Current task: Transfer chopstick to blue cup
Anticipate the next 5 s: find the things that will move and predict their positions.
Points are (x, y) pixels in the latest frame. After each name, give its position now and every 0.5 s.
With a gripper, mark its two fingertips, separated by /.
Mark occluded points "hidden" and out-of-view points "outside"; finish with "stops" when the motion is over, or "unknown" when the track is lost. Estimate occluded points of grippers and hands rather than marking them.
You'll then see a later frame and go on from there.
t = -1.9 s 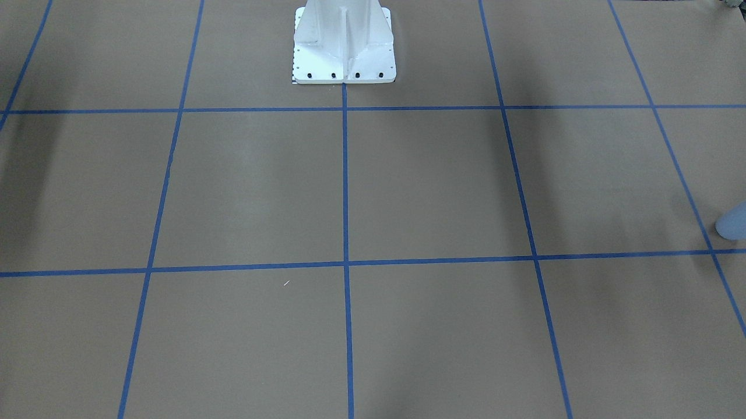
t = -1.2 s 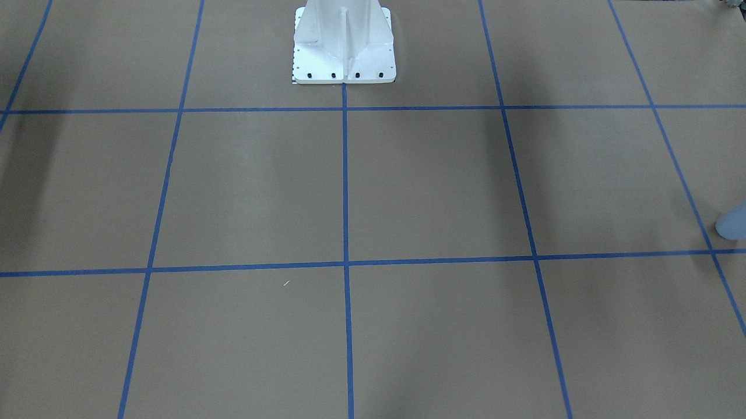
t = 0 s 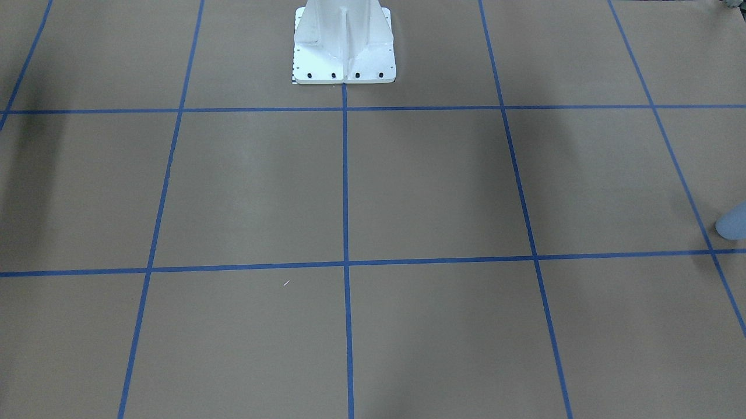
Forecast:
blue cup: (735, 222) (735, 222) (735, 222) (735, 222) (735, 222) (735, 222) (735, 222) (735, 222) (727, 214) (717, 204) (693, 194)

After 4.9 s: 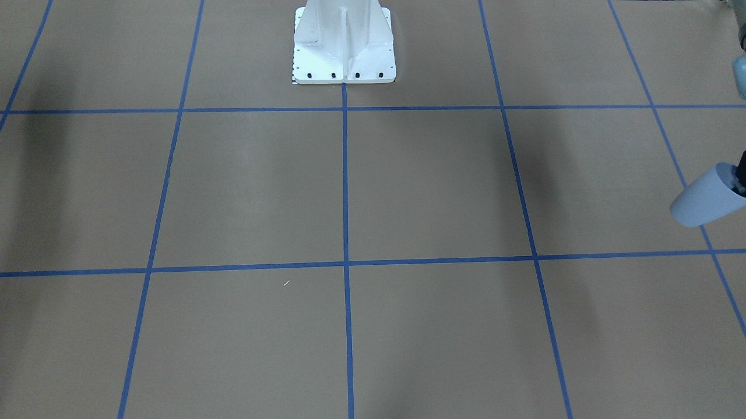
blue cup: (709, 196) (569, 186) (430, 176) (357, 172) (345, 175) (343, 178) stops
right gripper: (733, 187)/(741, 193) (589, 178)/(598, 183) (446, 169)/(455, 173) (370, 167)/(379, 171) (356, 171)/(366, 174) (349, 174)/(366, 176) (343, 178)/(366, 178) (365, 165)/(405, 166) (391, 152)/(448, 155) (515, 161)/(570, 164) (639, 170)/(692, 173)

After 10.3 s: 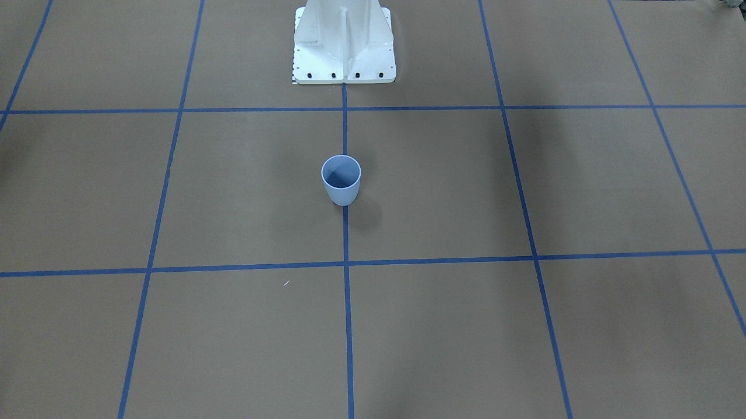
pink chopstick: hidden hidden hidden hidden hidden hidden hidden hidden hidden (188, 185) (240, 172)
left gripper: outside outside outside outside outside outside outside outside outside (179, 177)/(189, 170) (239, 165)/(248, 159)

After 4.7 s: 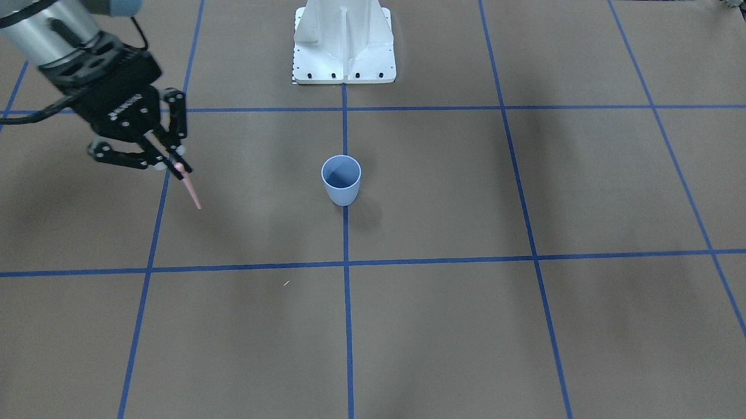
pink chopstick: (188, 185) (266, 165) (345, 146) (377, 148) (368, 172) (361, 178) (353, 183) (346, 185) stops
left gripper: (179, 177)/(189, 170) (270, 159)/(279, 153) (360, 142)/(369, 137) (397, 146)/(406, 142) (387, 169)/(395, 166) (381, 173)/(391, 167) (376, 173)/(388, 166) (349, 178)/(377, 164) (294, 192)/(341, 174) (239, 206)/(305, 183) outside

